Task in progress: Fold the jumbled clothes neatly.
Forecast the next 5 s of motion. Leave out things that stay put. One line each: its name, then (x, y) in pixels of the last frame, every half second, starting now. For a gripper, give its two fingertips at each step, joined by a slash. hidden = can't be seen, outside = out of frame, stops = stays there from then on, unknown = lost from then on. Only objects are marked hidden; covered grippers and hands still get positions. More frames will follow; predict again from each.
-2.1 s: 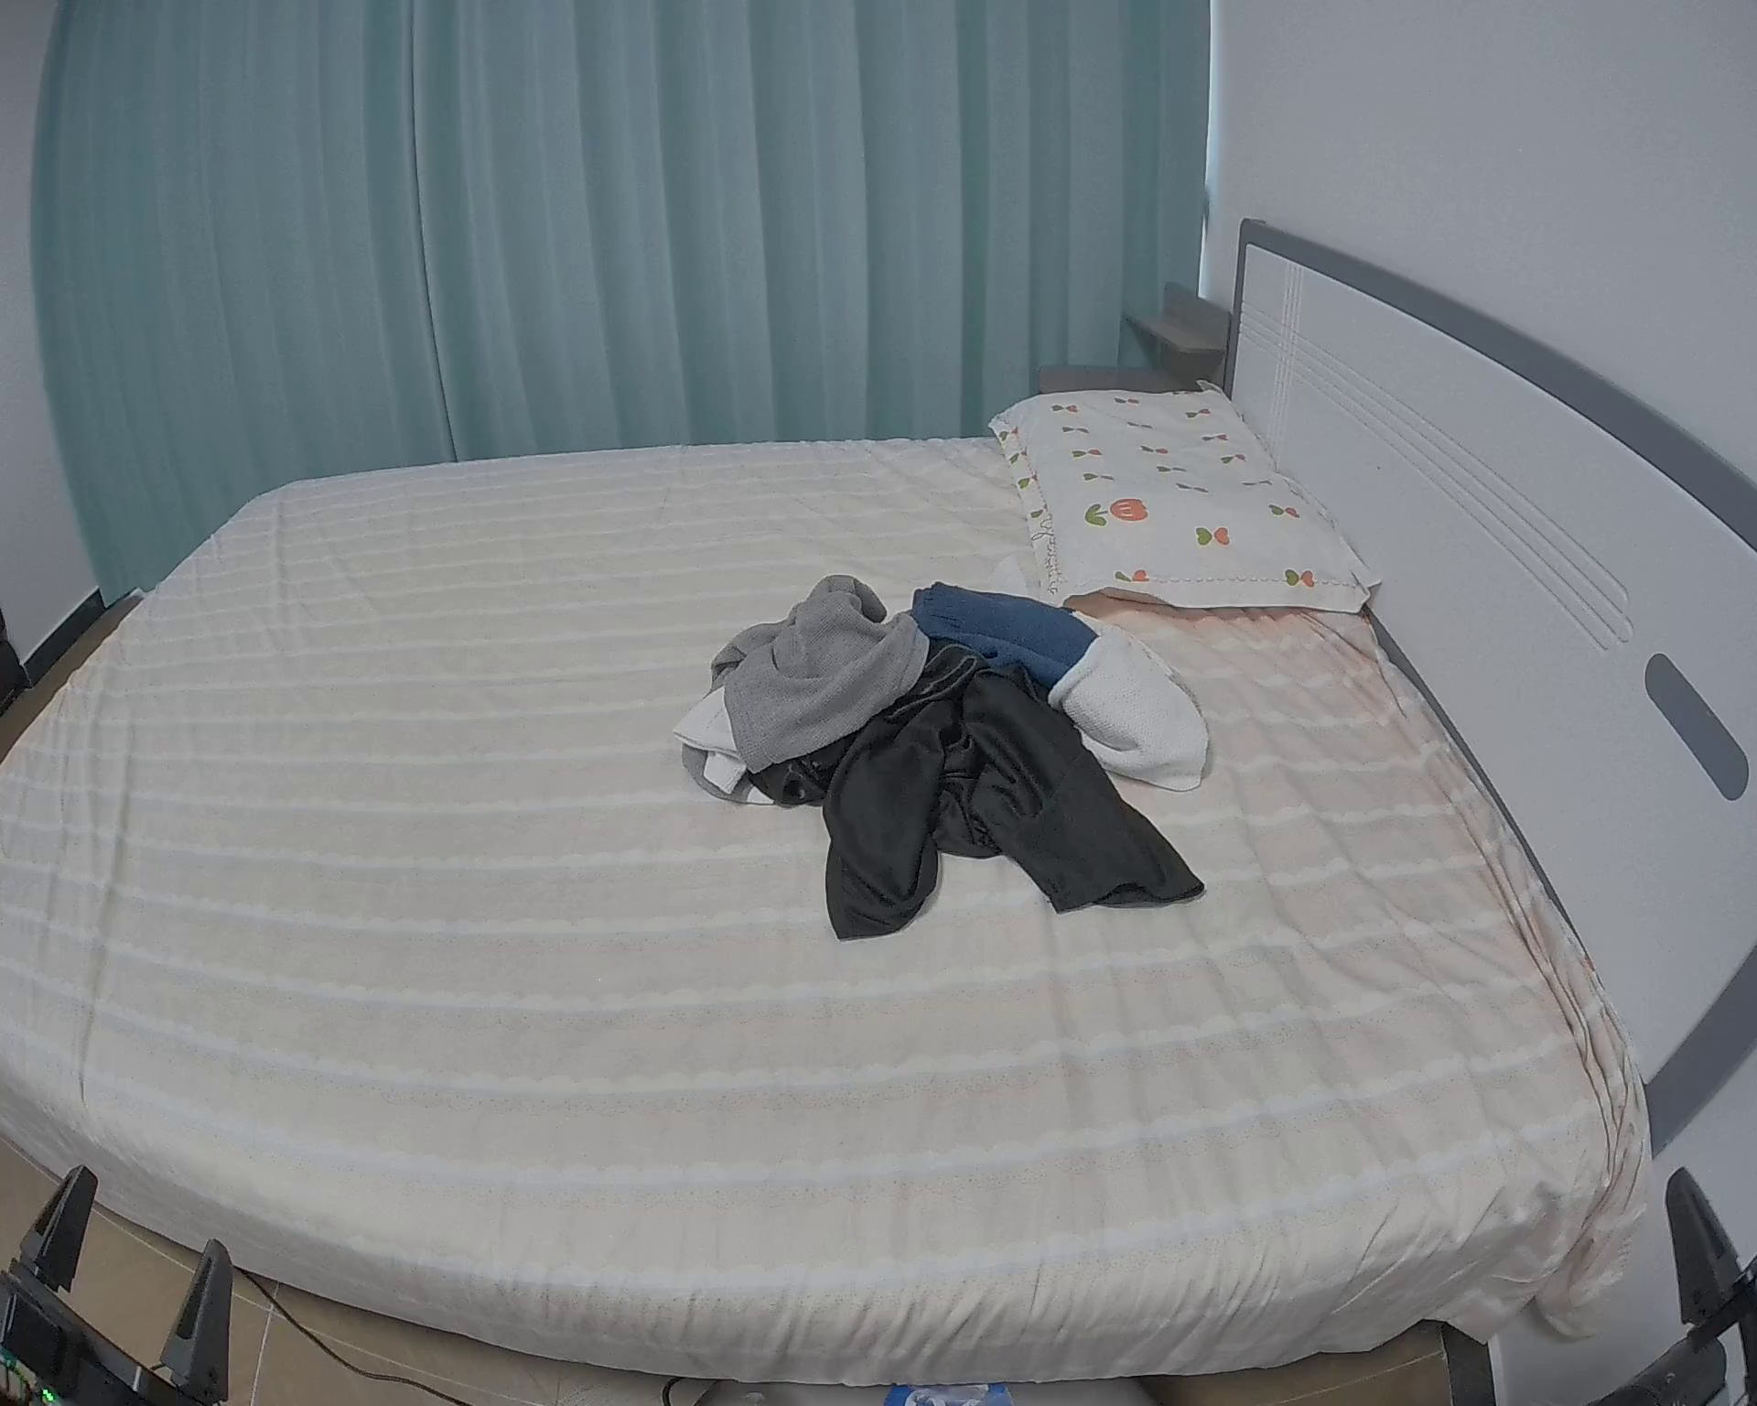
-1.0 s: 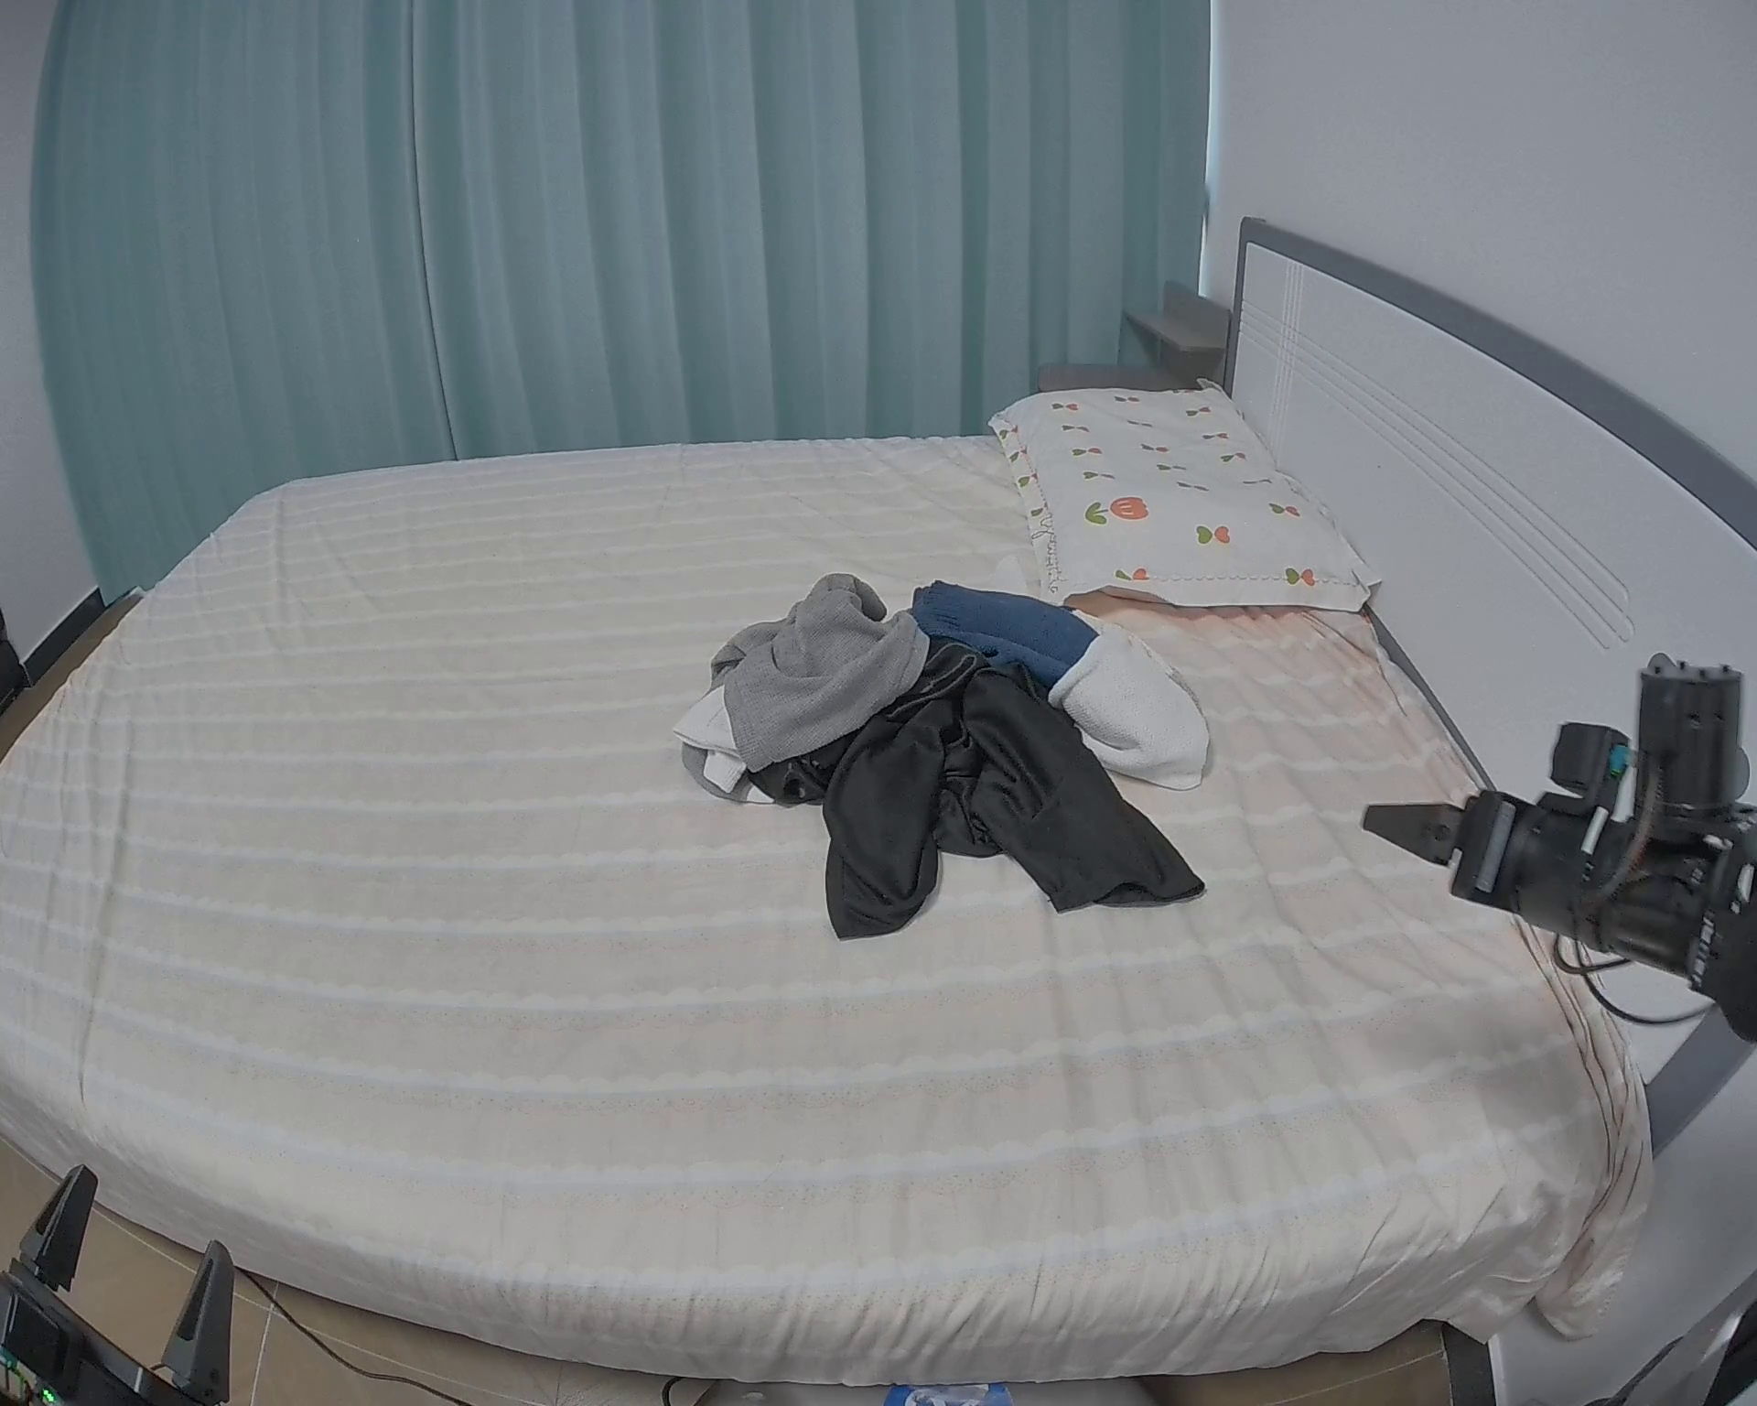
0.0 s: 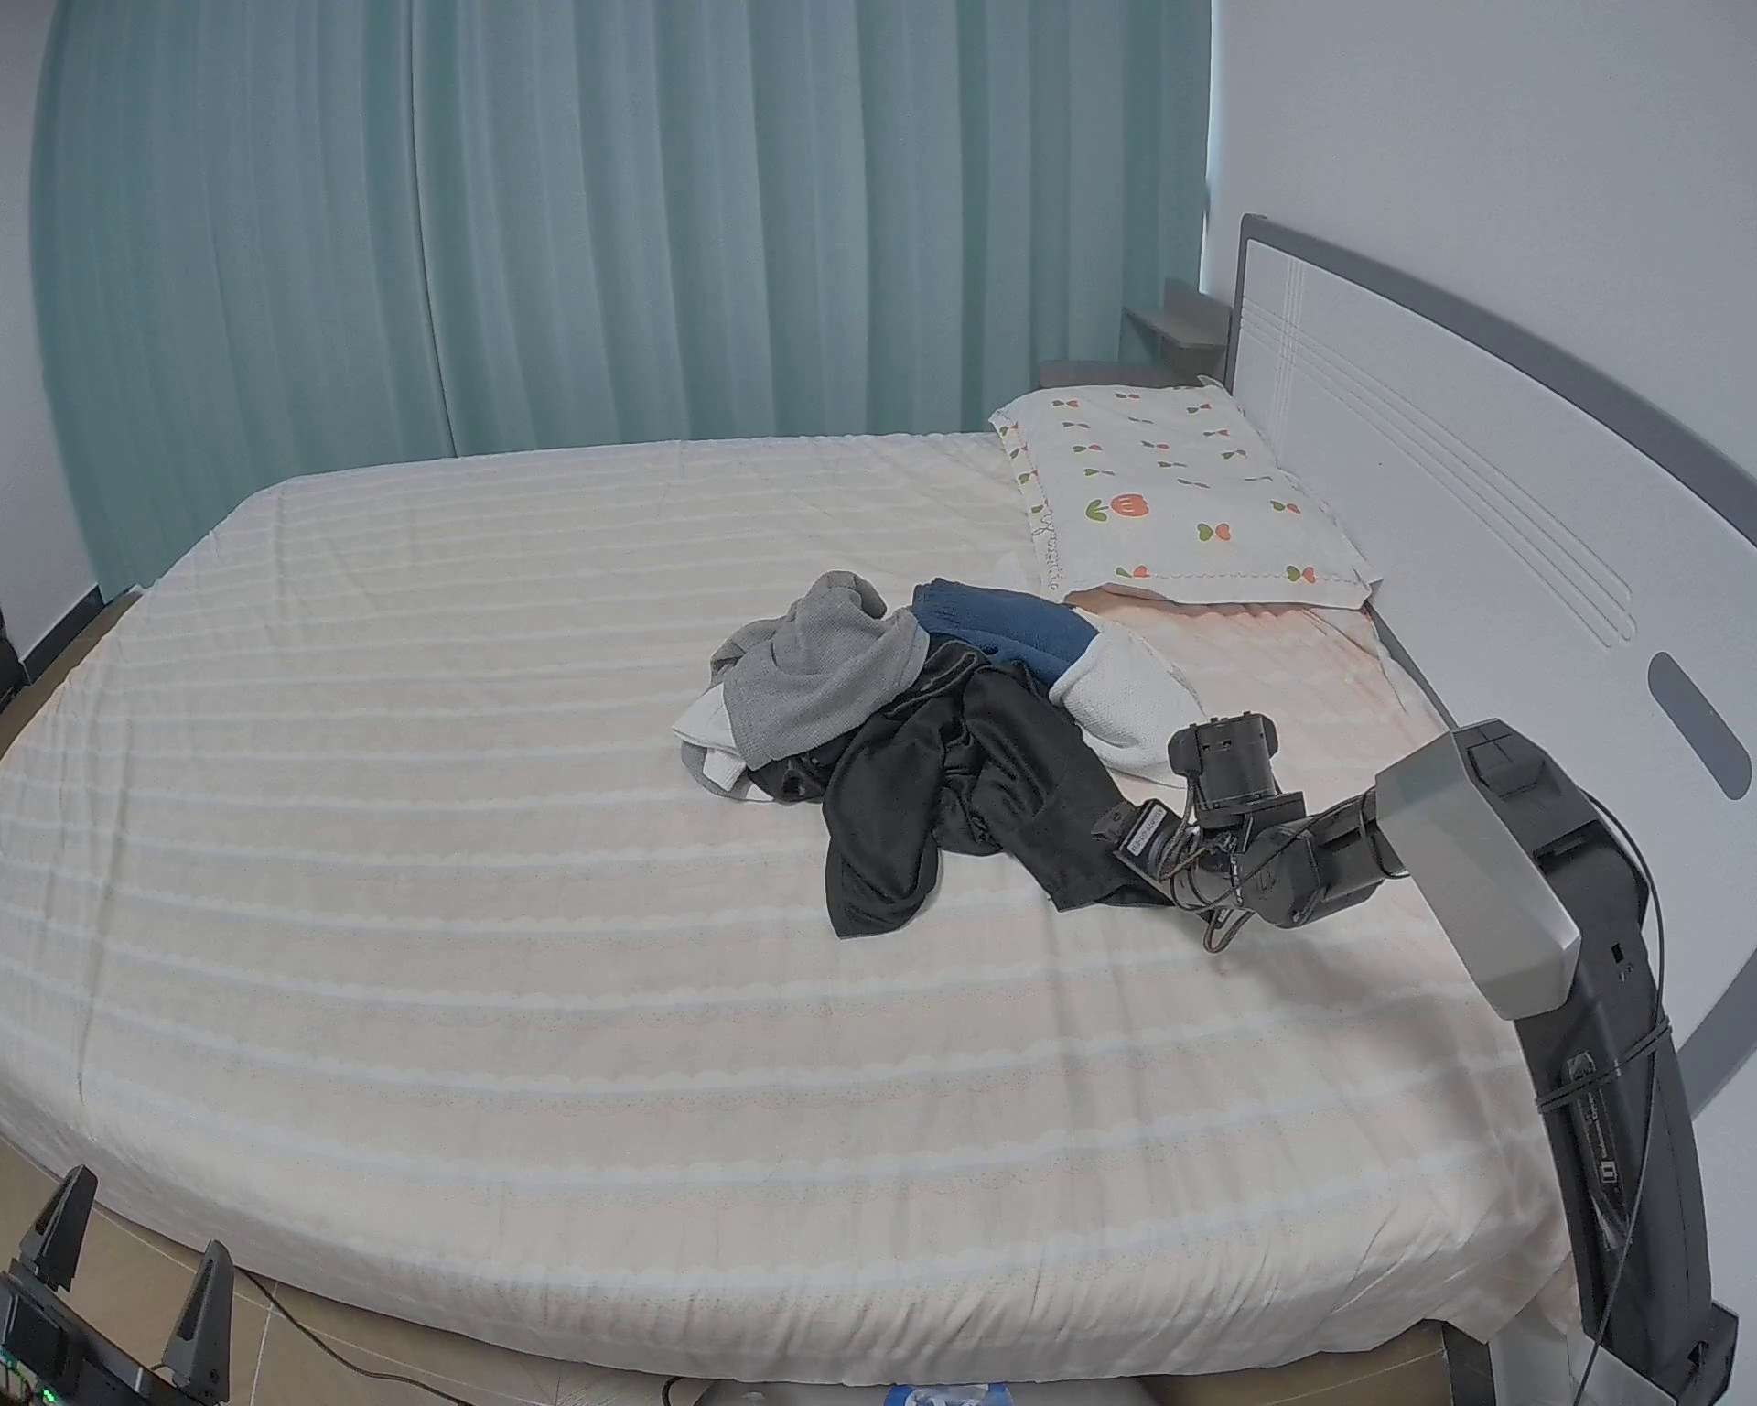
black T-shirt: (983, 791) (983, 791) (986, 796) (1002, 821) (1018, 846) (1023, 853) (1022, 861) (1022, 864) (1025, 858) (1034, 854) (1057, 856)
robot's left gripper: (90, 1171)/(217, 1245) (90, 1171)/(217, 1244) (90, 1171)/(216, 1244) (90, 1171)/(215, 1243) (7, 1067)/(112, 1139) (144, 889)/(265, 932) (492, 905)/(645, 922) (769, 919)/(919, 932) (814, 928)/(956, 939) (843, 895)/(975, 898) (839, 883)/(960, 878)
robot's right gripper: (1106, 819)/(1185, 883) (1116, 834)/(1160, 872) (1141, 872)/(1146, 876) (1169, 864)/(1174, 869) (1190, 763)/(1196, 769) (1178, 710)/(1183, 716) (1150, 709)/(1155, 716) (1147, 716)/(1151, 722) (1147, 690)/(1152, 697) (1166, 653)/(1170, 660) (1293, 490)/(1295, 498)

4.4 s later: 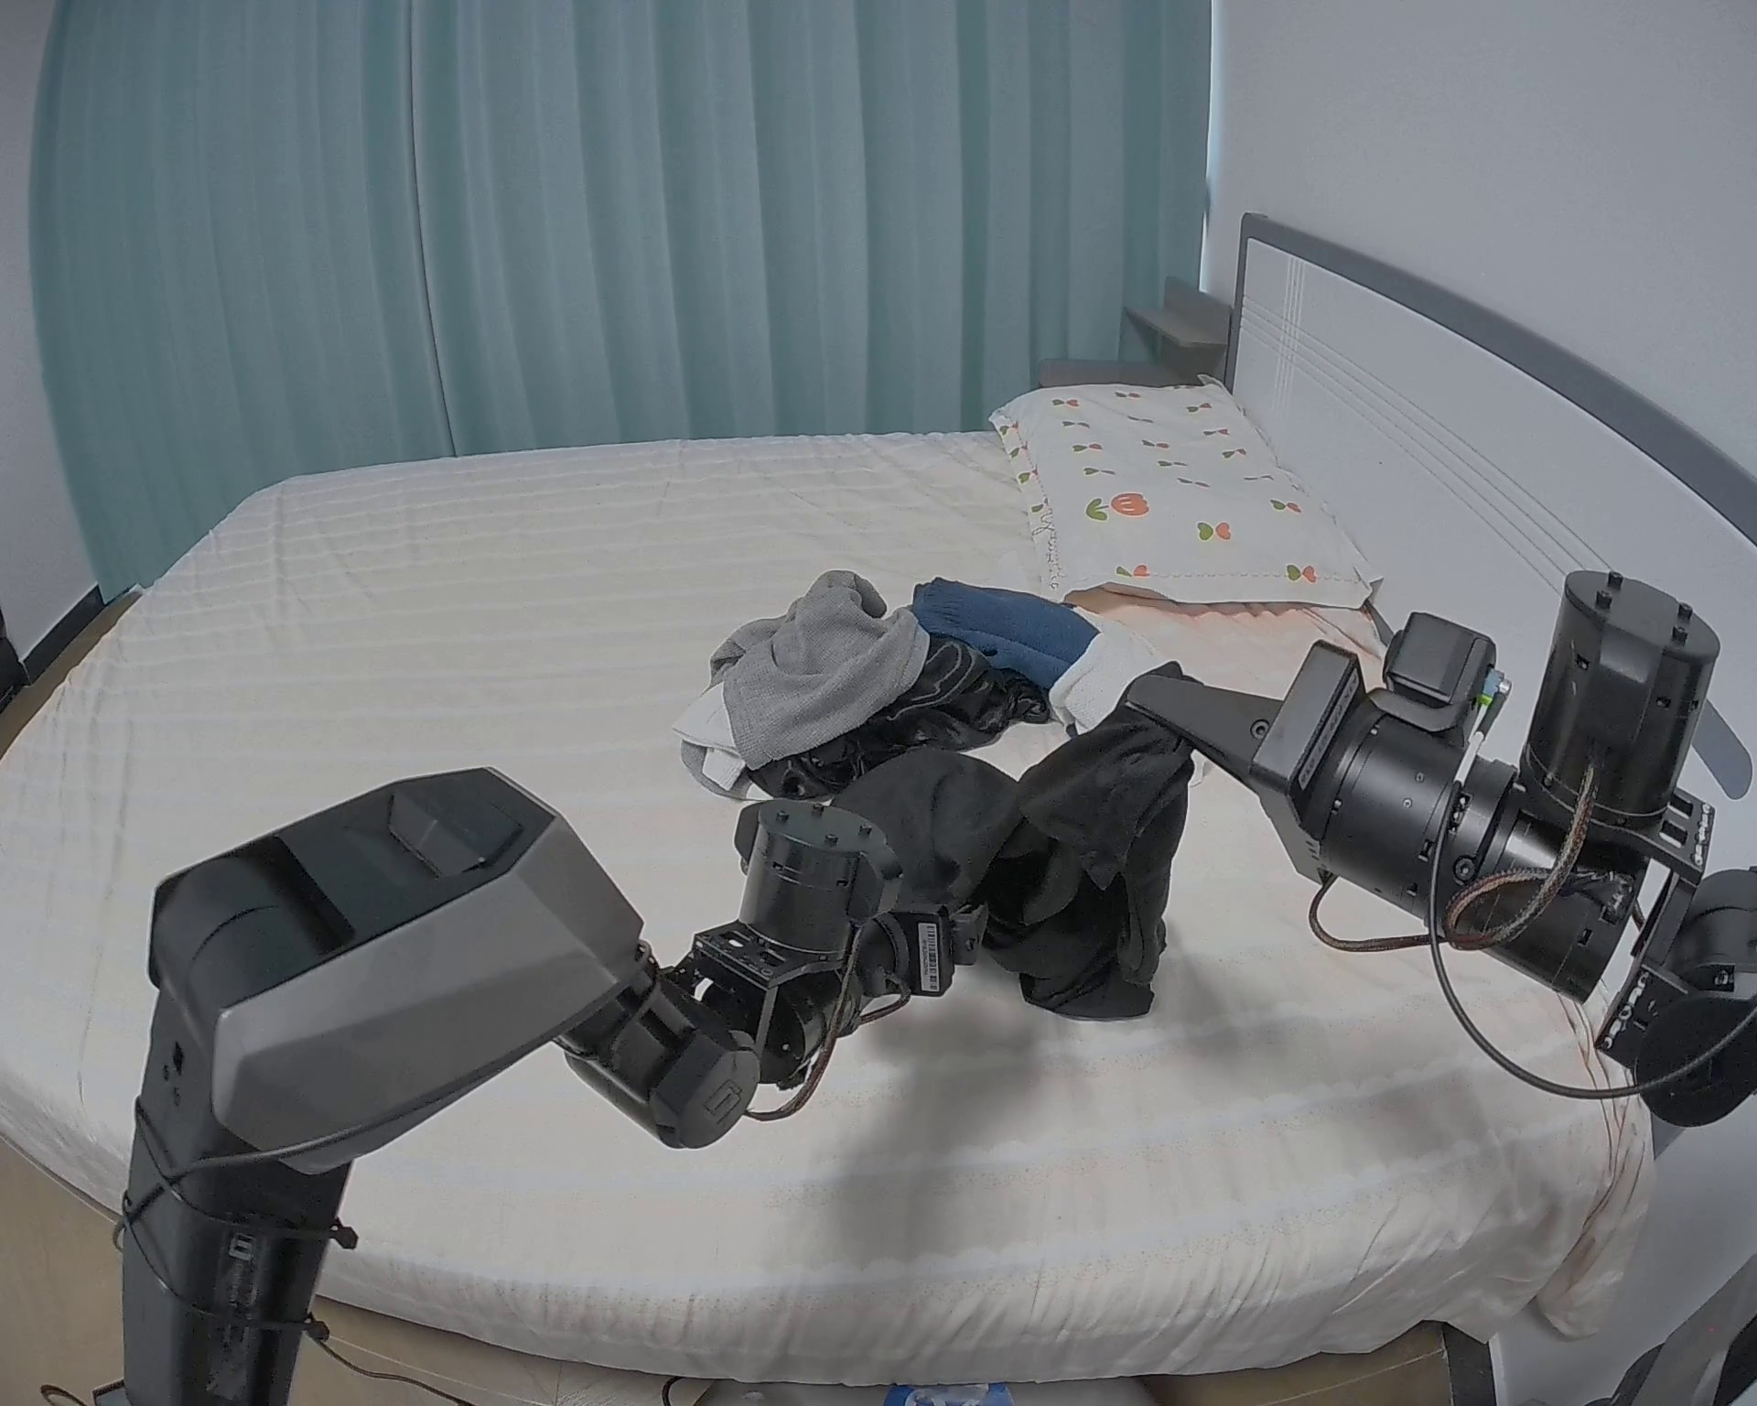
black T-shirt: (1029, 854) (1052, 856) (1075, 858) (1084, 866) (1041, 896) (997, 926) (976, 957) (967, 966) (955, 956) (950, 947) (983, 950)
robot's left gripper: (840, 899)/(974, 903) (841, 879)/(964, 875) (834, 886)/(931, 875) (810, 889)/(818, 888) (778, 823)/(787, 818) (743, 946)/(752, 941) (748, 949)/(757, 944) (751, 995)/(758, 990) (750, 1012)/(757, 1006) (733, 991)/(740, 985) (722, 971)/(729, 964)
robot's right gripper: (1152, 669)/(1156, 676) (1269, 521)/(1271, 530) (1296, 512)/(1299, 520) (1259, 597)/(1263, 604) (1196, 633)/(1200, 639) (1187, 671)/(1190, 678) (1157, 798)/(1161, 804) (1163, 836)/(1167, 842) (1161, 854)/(1165, 860) (1166, 845)/(1170, 851) (1190, 806)/(1196, 811)

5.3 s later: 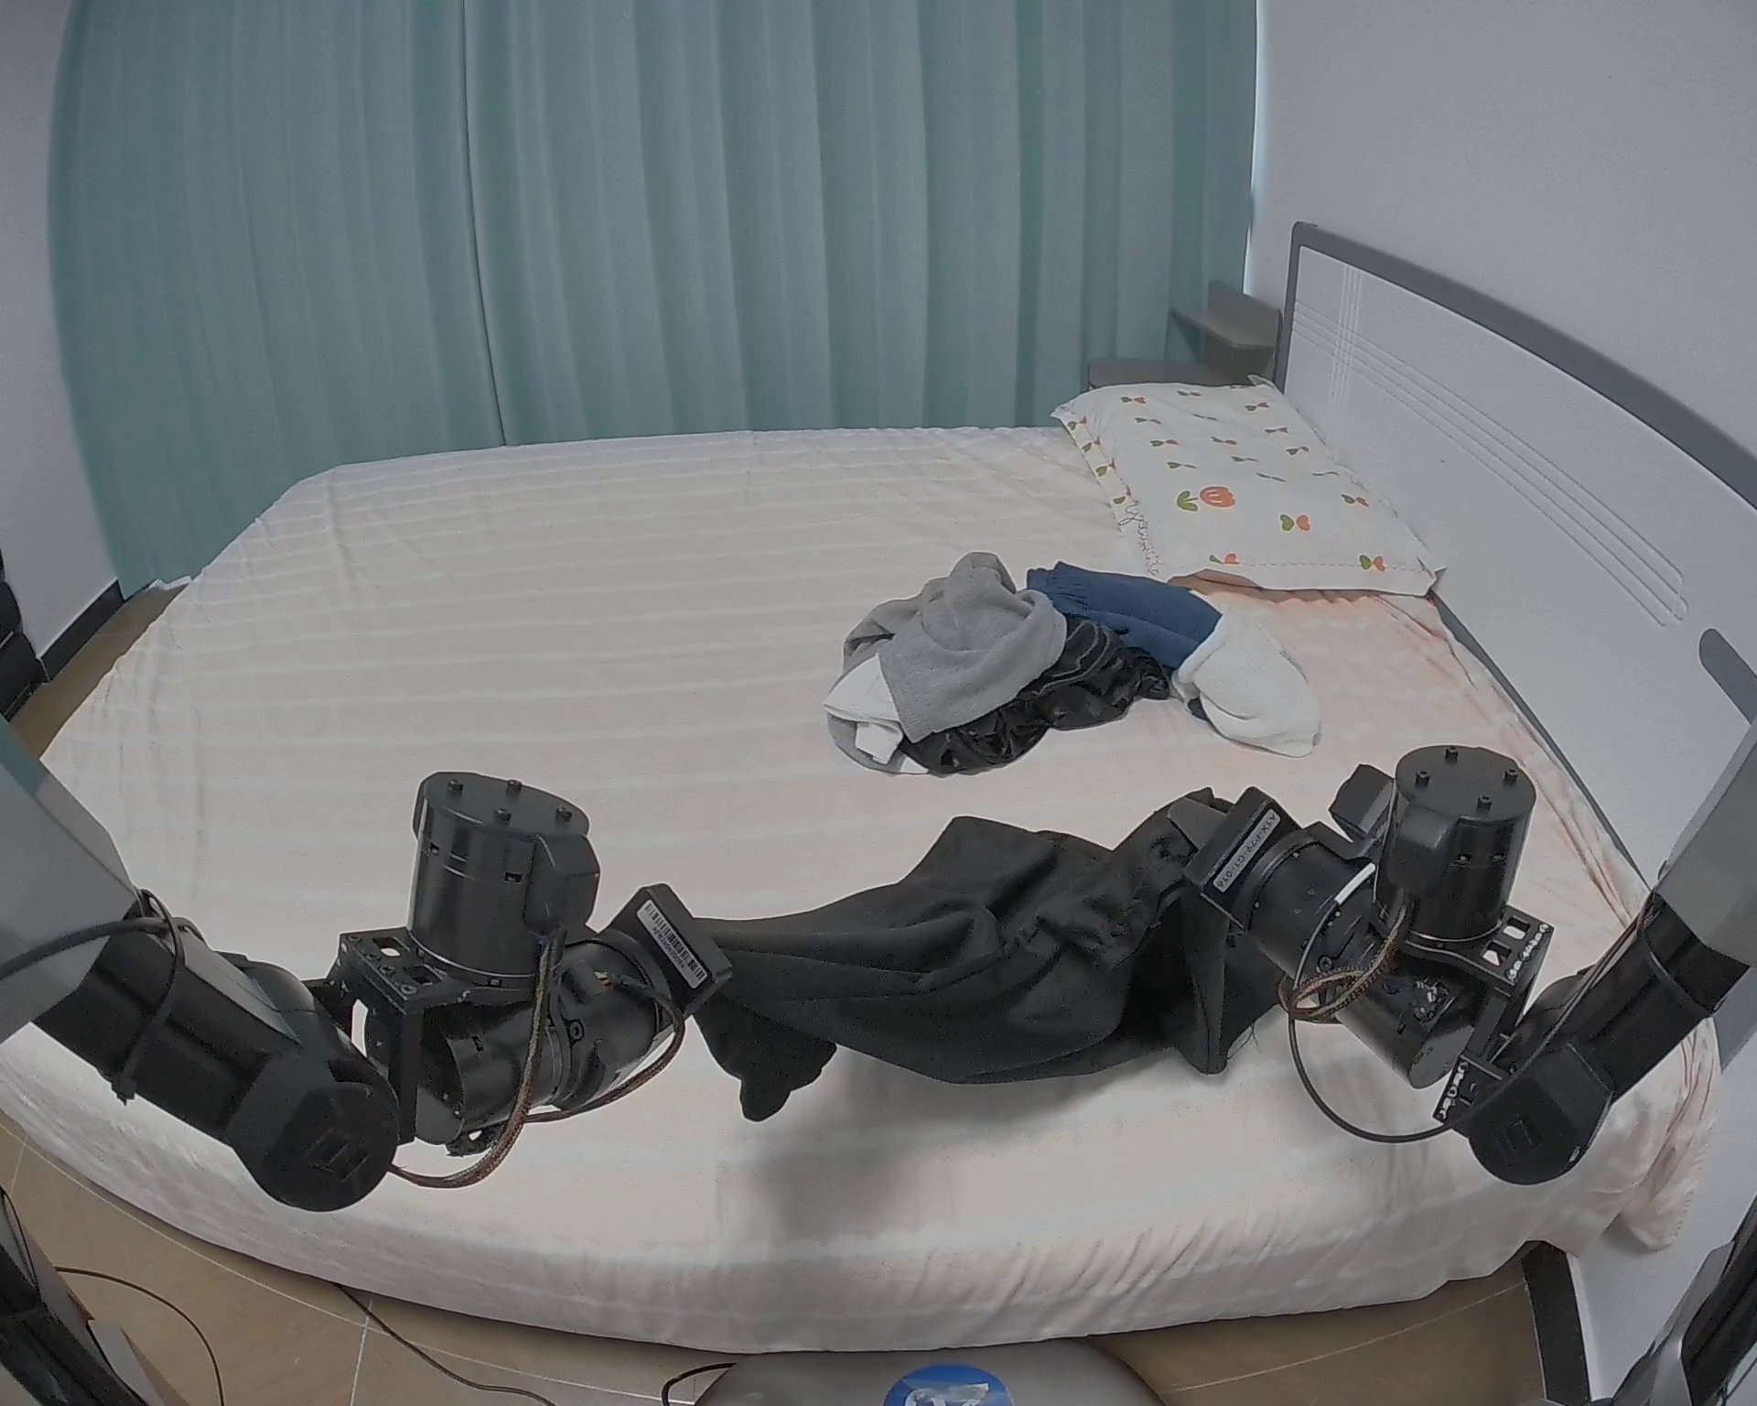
black T-shirt: (1010, 953) (1051, 964) (1063, 973) (1072, 982) (1076, 987) (1083, 993) (1060, 1005) (1038, 989) (1033, 737) (1029, 656) (977, 763)
robot's left gripper: (716, 962)/(723, 956) (712, 958)/(718, 952) (712, 963)/(719, 956) (716, 968)/(723, 961) (717, 971)/(724, 964) (725, 960)/(732, 954) (734, 1013)/(741, 1007) (692, 1003)/(701, 998) (605, 742)/(614, 734) (574, 529)/(580, 519) (642, 640)/(646, 632)
robot's right gripper: (1187, 794)/(1192, 799) (1185, 766)/(1190, 771) (1173, 768)/(1178, 773) (1163, 760)/(1167, 765) (1159, 766)/(1164, 771) (1171, 756)/(1176, 761) (1210, 822)/(1215, 826) (1295, 816)/(1299, 819) (1517, 326)/(1519, 337) (1489, 192)/(1493, 200) (1404, 346)/(1408, 353)

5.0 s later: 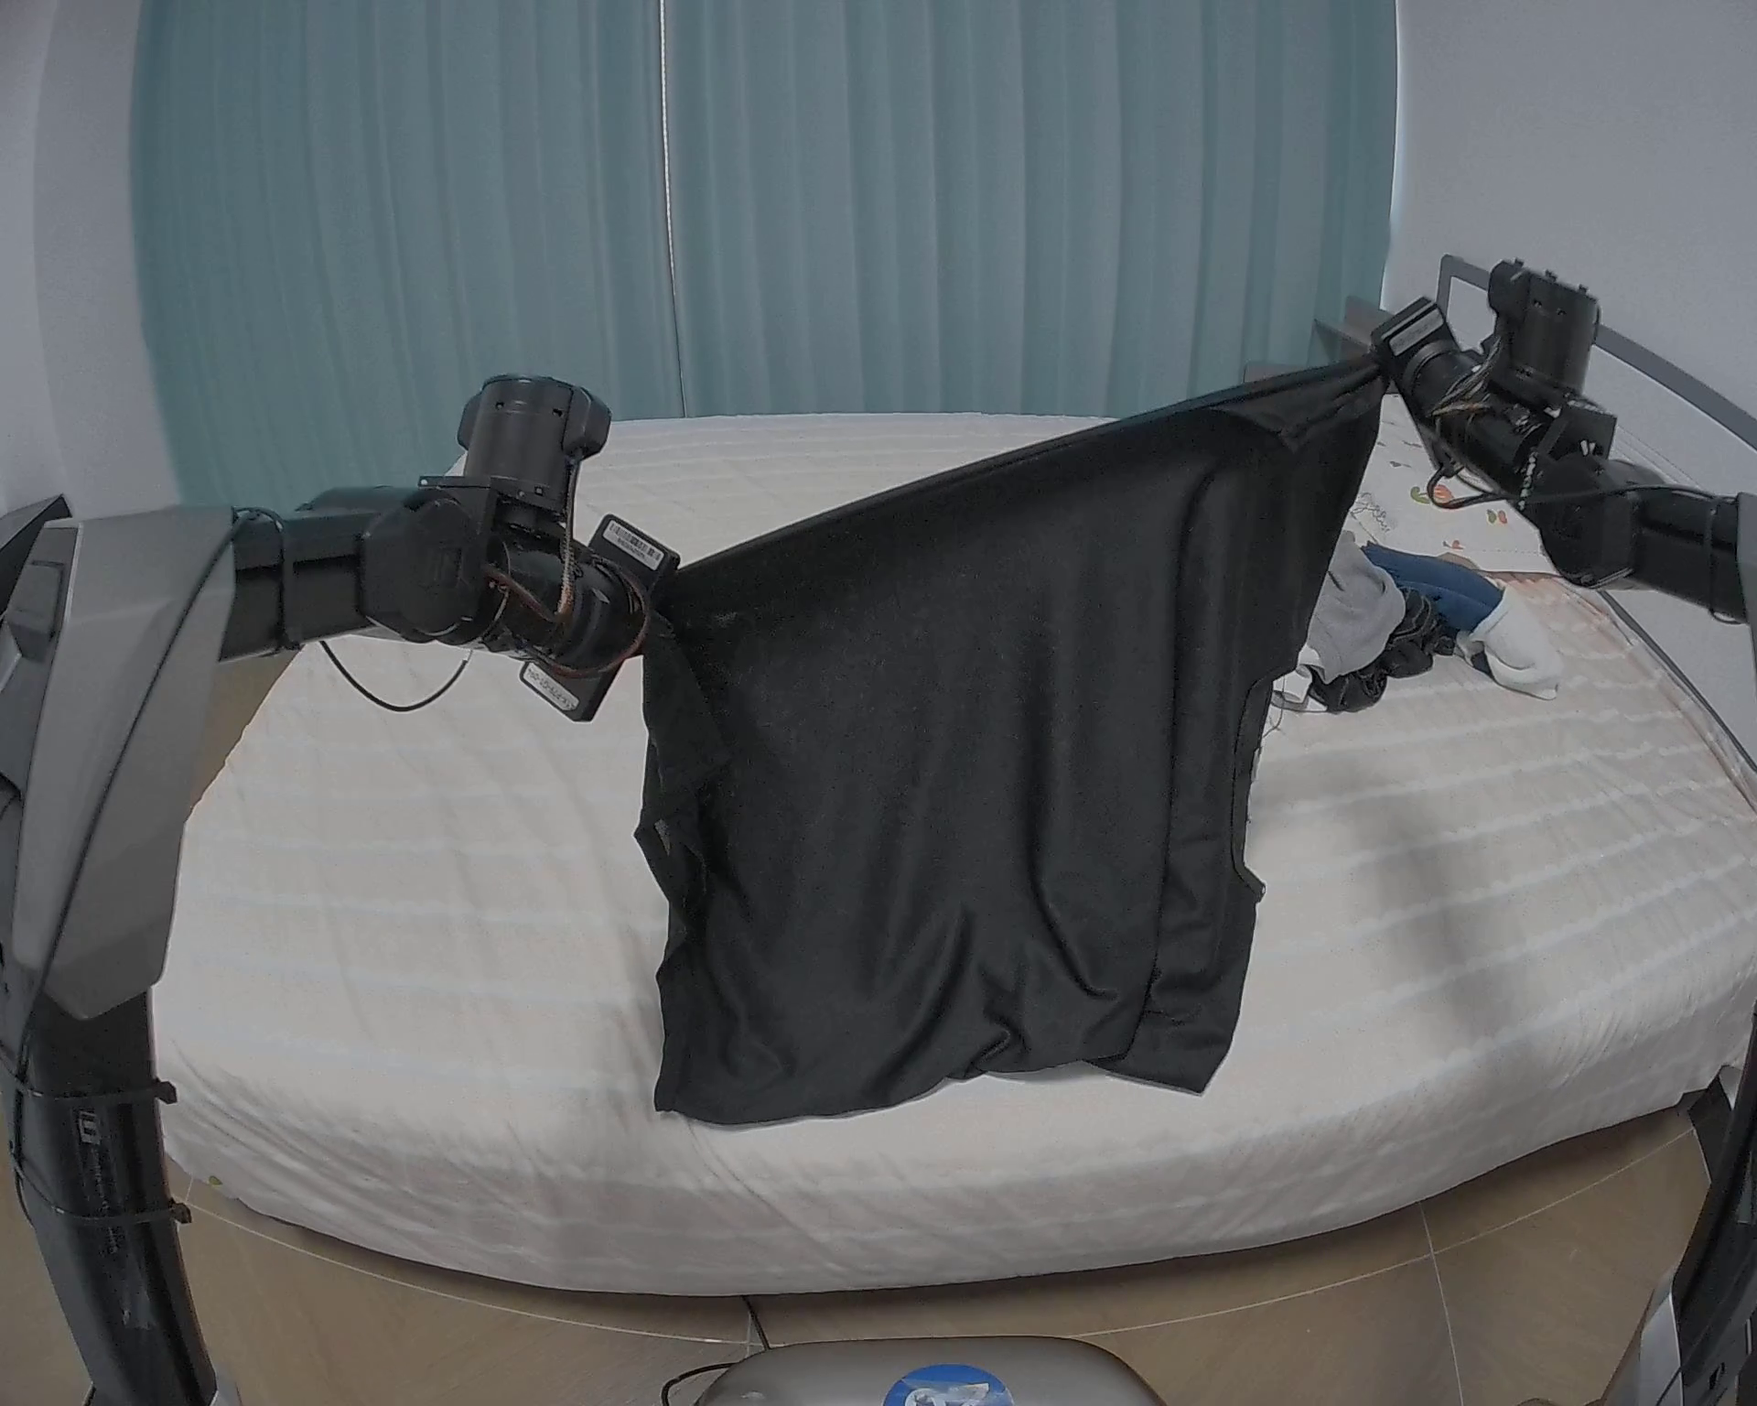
black T-shirt: (977, 763) (967, 838) (957, 914) (947, 989) (944, 996) (944, 1002) (944, 1002) (944, 994) (944, 968) (933, 952) (903, 956)
robot's left gripper: (642, 640)/(646, 632) (699, 720)/(703, 714) (713, 777)/(723, 759) (652, 849)/(708, 754) (619, 910)/(692, 824) (616, 899)/(692, 805) (590, 983)/(667, 885) (608, 1068)/(679, 961) (615, 1111)/(688, 1004) (619, 1095)/(688, 983) (617, 1097)/(683, 984)
robot's right gripper: (1404, 346)/(1408, 353) (1320, 530)/(1323, 536) (1268, 670)/(1274, 678) (1220, 735)/(1291, 804) (1229, 830)/(1302, 901) (1241, 899)/(1315, 973) (1255, 959)/(1330, 1030) (1253, 998)/(1325, 1066) (1243, 1027)/(1310, 1098) (1230, 993)/(1292, 1066) (1205, 986)/(1274, 1055)

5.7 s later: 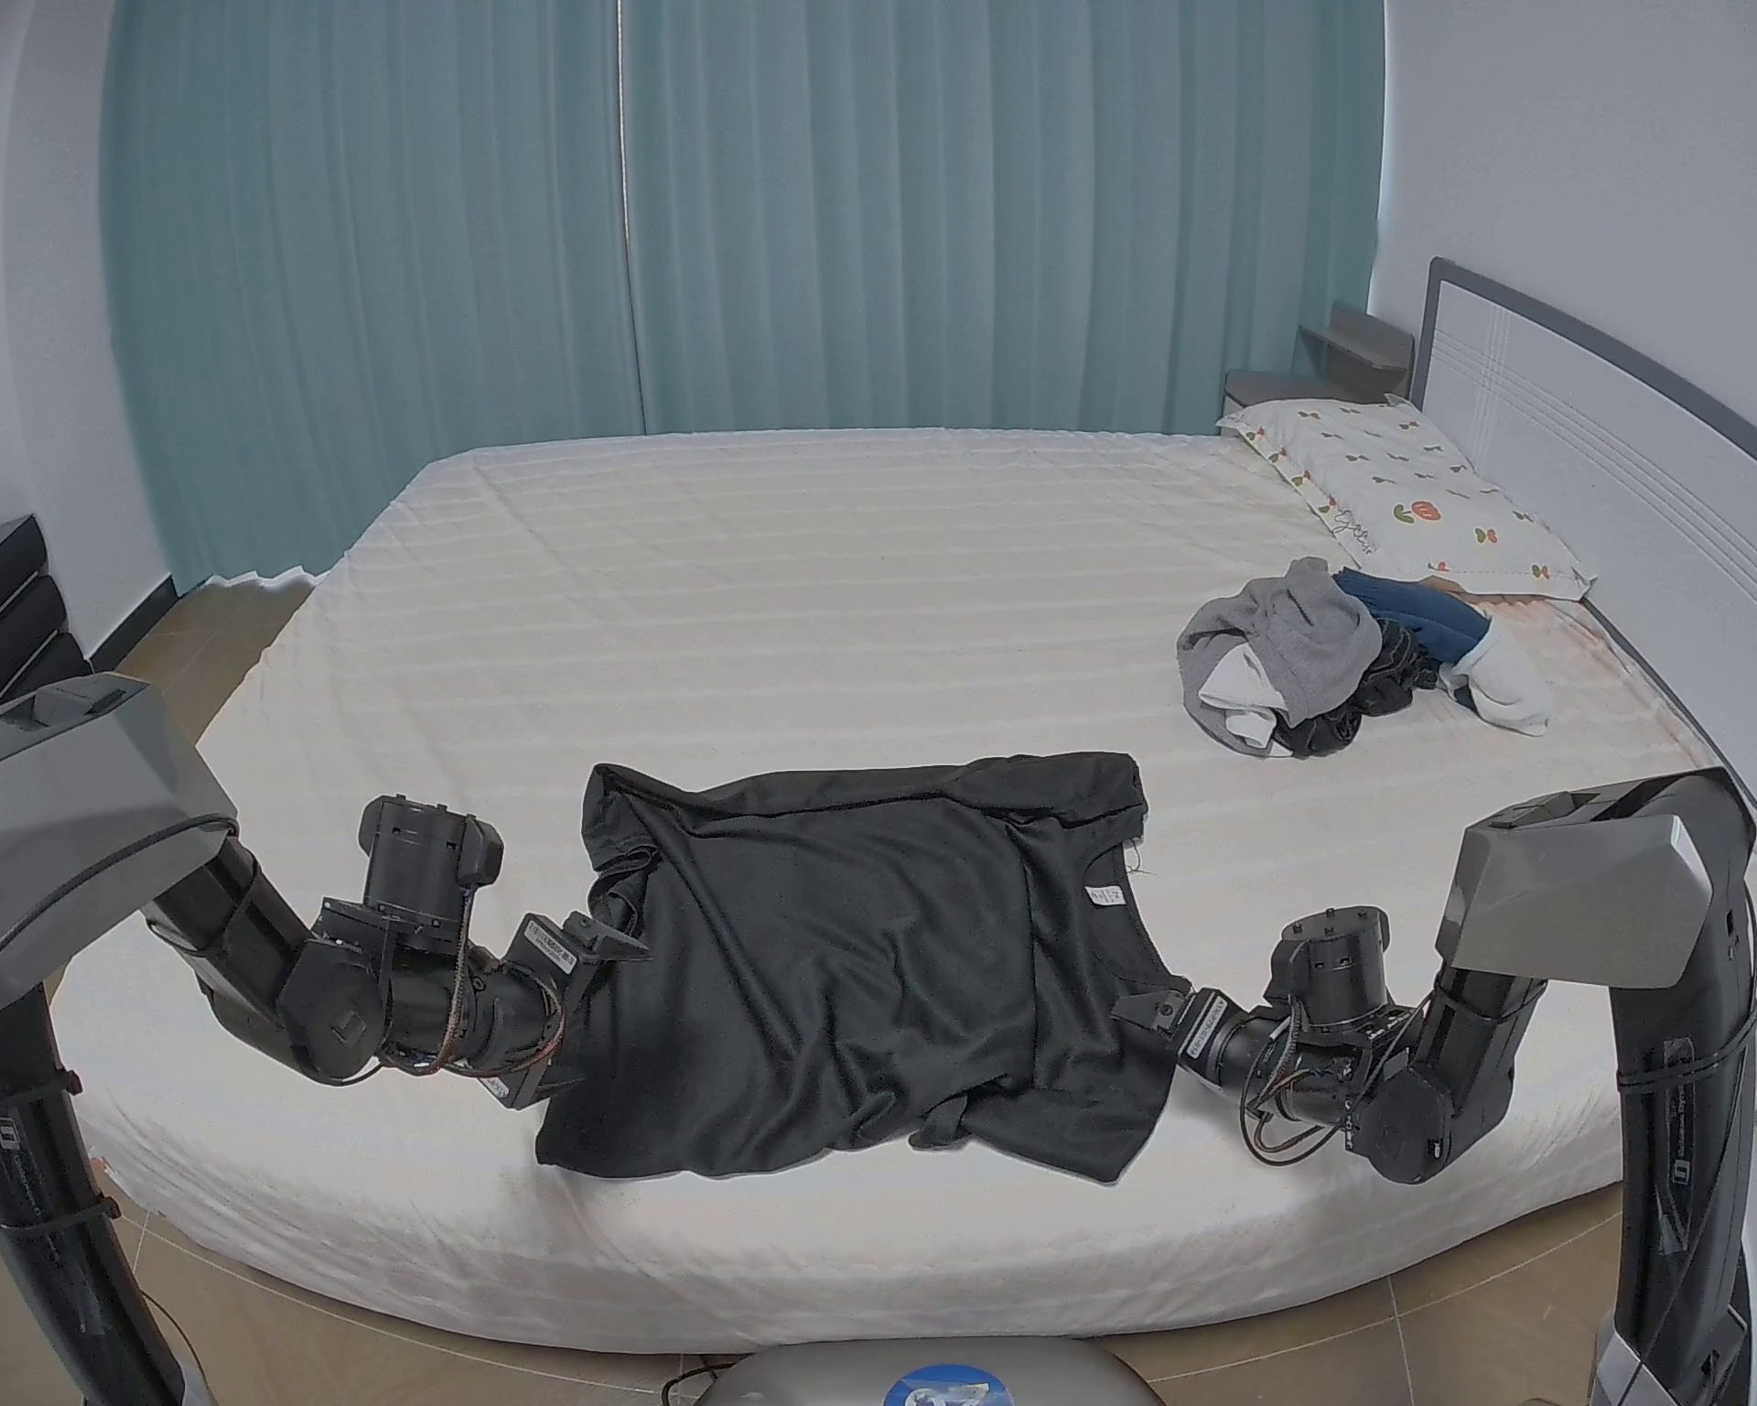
black T-shirt: (862, 961) (862, 961) (878, 966) (892, 969) (896, 969) stops
robot's left gripper: (582, 1068)/(643, 953) (576, 1065)/(635, 950) (536, 1075)/(607, 973) (522, 1136)/(616, 1062) (543, 1147)/(630, 1089) (528, 1105)/(533, 1101) (503, 1029)/(507, 1023) (499, 1004)/(502, 998) (498, 1014)/(501, 1008) stops
robot's right gripper: (1124, 995)/(1202, 1055) (1156, 1029)/(1163, 1034) (1218, 1071)/(1222, 1074) (1288, 1055)/(1291, 1058) (1284, 1055)/(1287, 1058) (1298, 1019)/(1301, 1022) (1298, 941)/(1300, 945) (1236, 869)/(1251, 895) (1230, 912)/(1282, 979) (1185, 990)/(1230, 1029) (1229, 1040)/(1233, 1043)

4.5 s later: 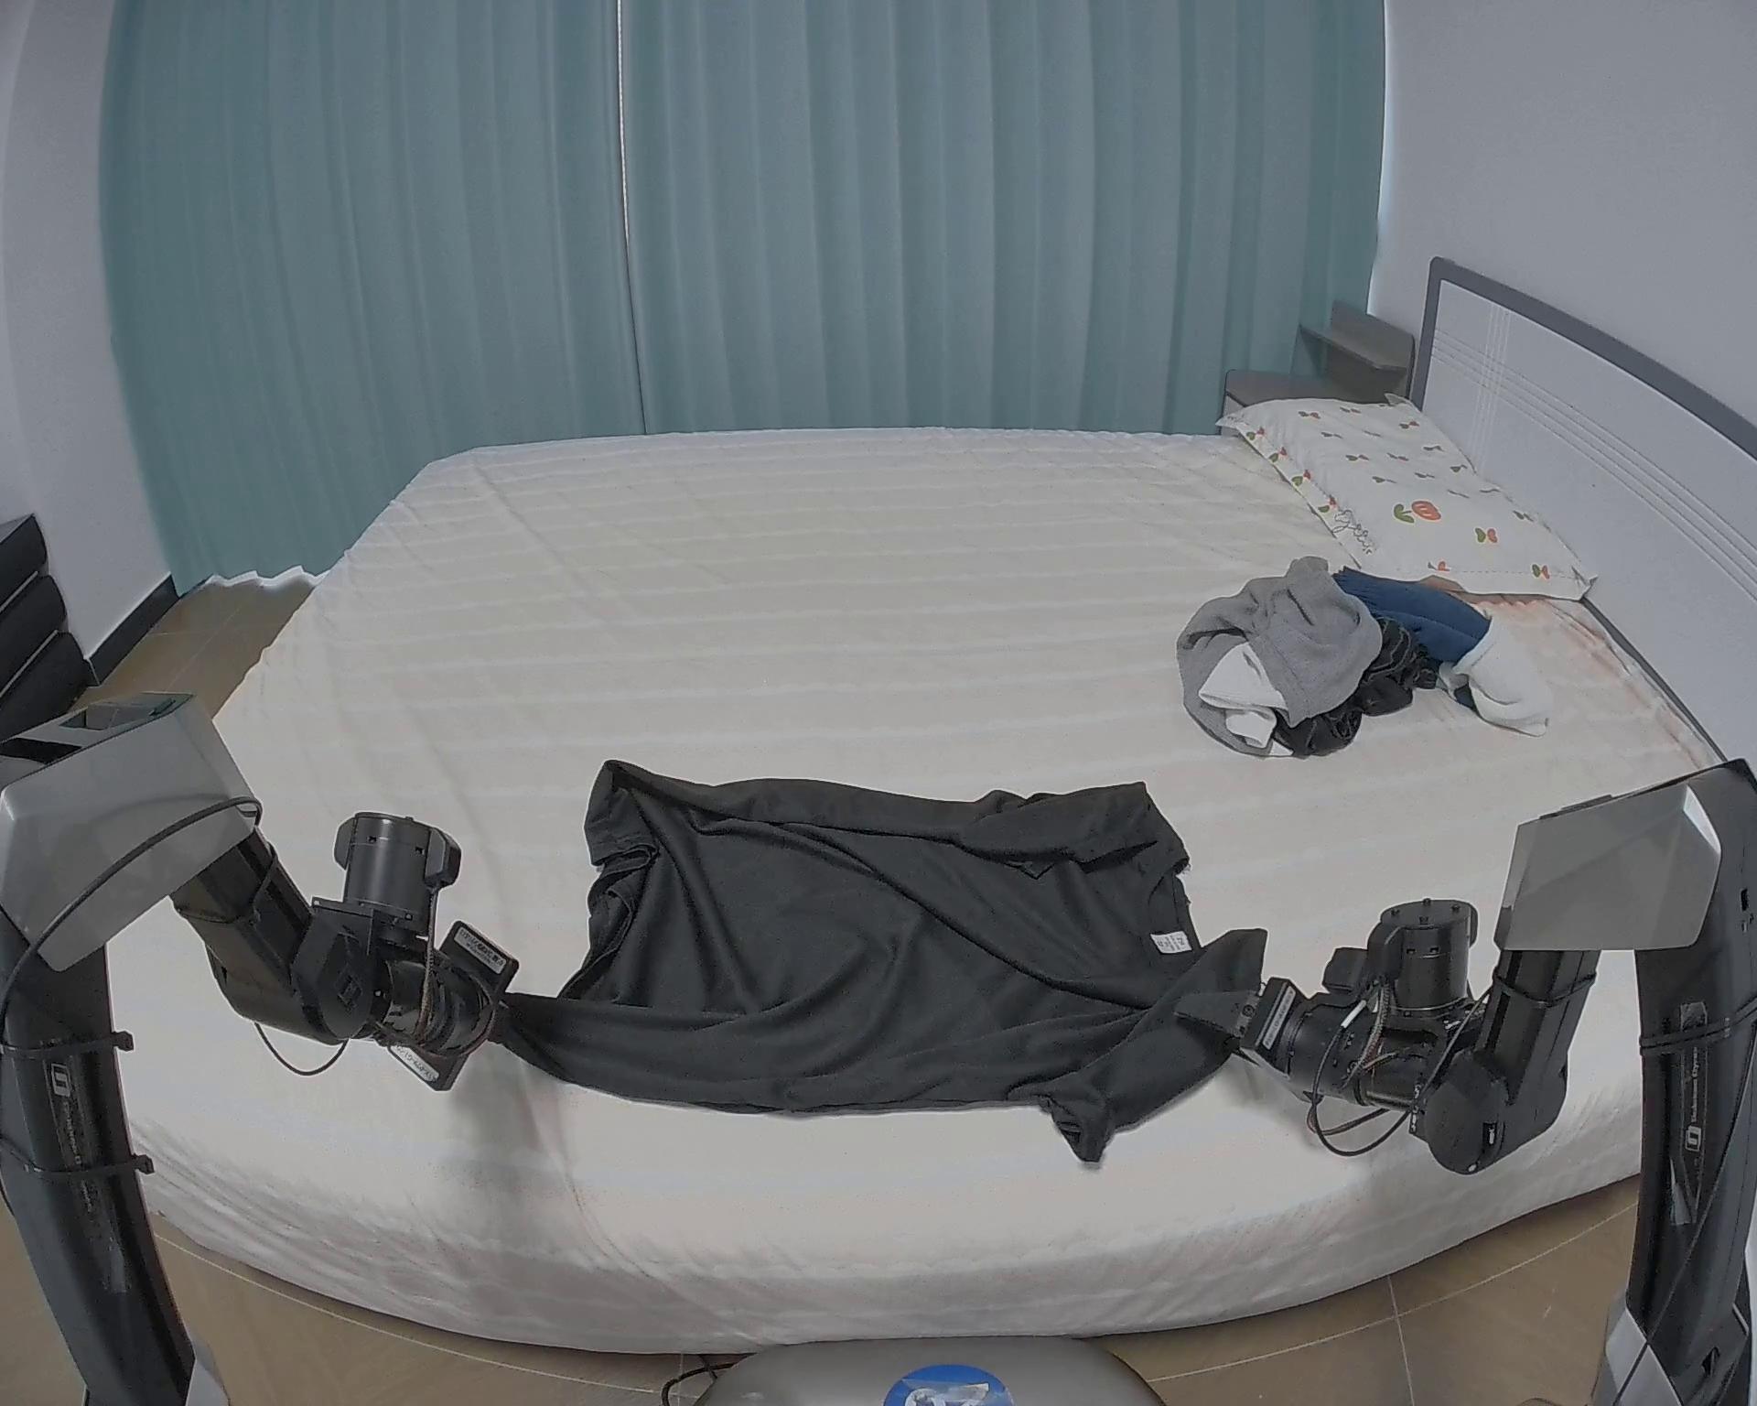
black T-shirt: (895, 956) (898, 956) (906, 980) (917, 1033) (915, 1048) (914, 1052) (914, 1052) (912, 1089) (909, 1114) (904, 1133) (903, 1137)
robot's left gripper: (499, 1013)/(502, 1008) (497, 1020)/(500, 1014) (493, 1101)/(498, 1097) (475, 1184)/(481, 1182) (481, 1212)/(502, 1206) (458, 1178)/(570, 1129) (501, 1136)/(596, 1058) (516, 1108)/(602, 1018) (516, 1077)/(588, 977) (502, 1026)/(569, 923) (515, 939)/(582, 844)
robot's right gripper: (1185, 990)/(1230, 1029) (1229, 1040)/(1233, 1043) (1306, 1083)/(1310, 1085) (1348, 1148)/(1354, 1148) (1332, 1162)/(1342, 1162) (1268, 1084)/(1363, 1106) (1243, 982)/(1318, 1050) (1217, 925)/(1273, 1015) (1200, 947)/(1256, 1034) stops

